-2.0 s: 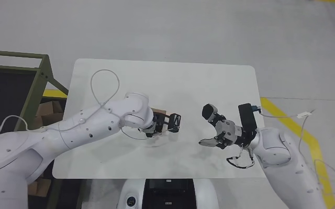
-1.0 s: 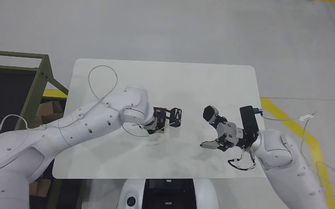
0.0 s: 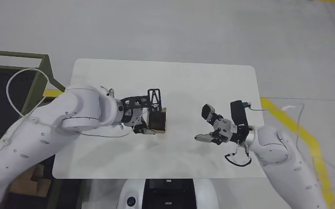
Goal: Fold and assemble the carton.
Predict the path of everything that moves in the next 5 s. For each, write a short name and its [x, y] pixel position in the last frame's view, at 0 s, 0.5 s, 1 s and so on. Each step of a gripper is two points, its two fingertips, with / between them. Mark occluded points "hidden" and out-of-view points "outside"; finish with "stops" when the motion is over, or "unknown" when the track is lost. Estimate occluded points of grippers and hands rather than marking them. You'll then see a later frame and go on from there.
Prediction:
robot's left gripper: [150, 98]/[153, 136] [123, 107]/[132, 140] [123, 109]/[133, 140] [124, 107]/[141, 130] [129, 102]/[147, 123] [133, 103]/[150, 123] [135, 104]/[152, 124] [137, 105]/[153, 125] stops
robot's right gripper: [195, 140]/[199, 109] [178, 160]/[184, 126] [175, 155]/[185, 124] [170, 123]/[194, 108] [166, 121]/[190, 107] [160, 123]/[184, 107] [159, 123]/[183, 106] stops

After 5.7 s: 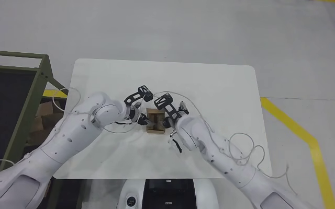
robot's left gripper: [138, 106]/[154, 126] [139, 103]/[155, 124] [137, 96]/[151, 118] [133, 93]/[149, 113] [134, 93]/[151, 113] [137, 98]/[152, 118] [140, 101]/[154, 124] [140, 100]/[154, 123] [140, 100]/[154, 123] [138, 99]/[154, 120] [141, 102]/[155, 123]
robot's right gripper: [158, 123]/[182, 106] [158, 119]/[184, 103] [159, 109]/[184, 96] [160, 108]/[186, 95] [160, 114]/[184, 98] [160, 120]/[183, 102] [159, 124]/[181, 105] [158, 130]/[179, 107] [158, 129]/[180, 107] [157, 127]/[180, 106] [159, 130]/[182, 109]

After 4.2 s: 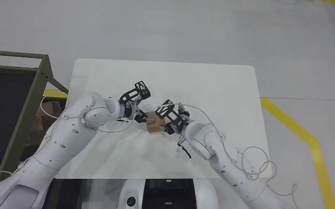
robot's left gripper: [140, 100]/[154, 123] [139, 100]/[154, 121] [143, 103]/[156, 125] [145, 105]/[156, 128] stops
robot's right gripper: [158, 128]/[180, 107] [156, 129]/[178, 107] [162, 133]/[184, 112] [162, 135]/[185, 114] [162, 136]/[184, 115] [161, 134]/[183, 114] stops

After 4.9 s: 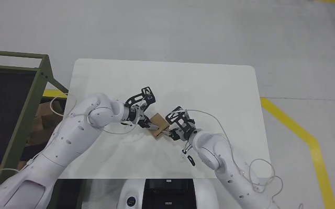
robot's left gripper: [147, 107]/[158, 130] [147, 107]/[158, 129] [147, 107]/[158, 129] [147, 105]/[159, 128] [142, 104]/[155, 125] [140, 101]/[153, 123] [136, 99]/[150, 120] [136, 99]/[150, 120] [136, 99]/[150, 120] [133, 97]/[149, 116] [133, 97]/[148, 116]
robot's right gripper: [161, 133]/[184, 114] [160, 133]/[183, 113] [160, 131]/[184, 112] [159, 131]/[182, 112] [157, 133]/[180, 113] [155, 130]/[180, 110] [155, 132]/[179, 112] [154, 137]/[182, 117] [151, 141]/[179, 121] [149, 143]/[176, 127] [145, 137]/[171, 121]

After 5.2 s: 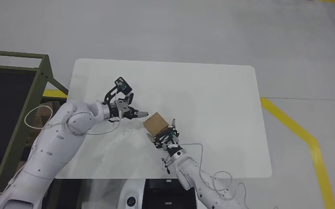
small brown cardboard carton: [156, 125] [154, 123] [153, 122] [151, 121] stops
robot's left gripper: [132, 97]/[148, 116] [132, 97]/[147, 116] [132, 96]/[147, 116] [131, 96]/[147, 115] [129, 95]/[145, 113] [128, 95]/[144, 114] [131, 99]/[146, 117] [145, 107]/[154, 125] [148, 107]/[155, 124] stops
robot's right gripper: [146, 135]/[171, 120] [144, 134]/[168, 116] [141, 134]/[166, 117] [142, 131]/[163, 117] [145, 129]/[166, 115] [141, 134]/[163, 114] [142, 133]/[163, 111] [142, 134]/[162, 111] [145, 134]/[165, 111] [144, 134]/[163, 112] [144, 132]/[160, 112]

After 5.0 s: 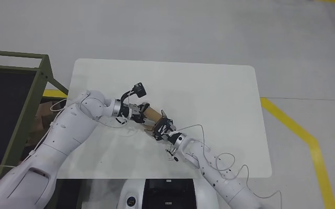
robot's left gripper: [148, 108]/[155, 126] [149, 108]/[155, 126] [147, 104]/[153, 121] [133, 99]/[140, 115] [137, 99]/[146, 114] [146, 103]/[154, 119] stops
robot's right gripper: [144, 132]/[160, 112] [143, 131]/[160, 112] [143, 130]/[160, 111] [149, 126]/[161, 112] [145, 137]/[165, 113] [142, 132]/[163, 111] [141, 130]/[165, 112] [139, 129]/[165, 114] [139, 127]/[164, 112] [141, 123]/[161, 113] [141, 123]/[160, 112]

